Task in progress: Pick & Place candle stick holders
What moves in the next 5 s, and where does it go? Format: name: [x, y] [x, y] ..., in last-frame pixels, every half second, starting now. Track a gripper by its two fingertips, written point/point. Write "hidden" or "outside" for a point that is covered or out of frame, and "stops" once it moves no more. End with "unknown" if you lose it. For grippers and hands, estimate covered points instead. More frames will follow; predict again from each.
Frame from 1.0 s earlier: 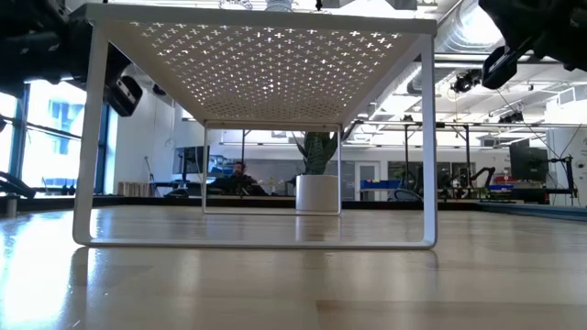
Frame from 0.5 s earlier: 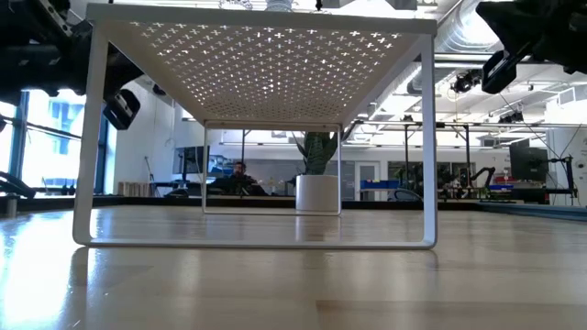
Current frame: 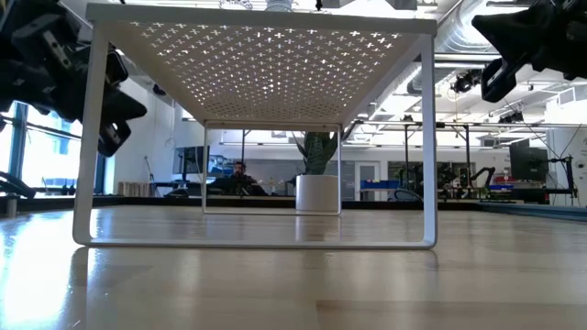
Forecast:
robot's left gripper: [150, 111]/[150, 111] [149, 131]/[149, 131] [159, 141]/[159, 141] [158, 140]/[158, 140] [157, 140]/[157, 140] [153, 119]/[153, 119] [152, 75]/[152, 74] stops
robot's right gripper: [474, 19]/[474, 19] [473, 22]/[473, 22] [472, 30]/[471, 30] [466, 63]/[466, 63] [466, 76]/[466, 76] stops

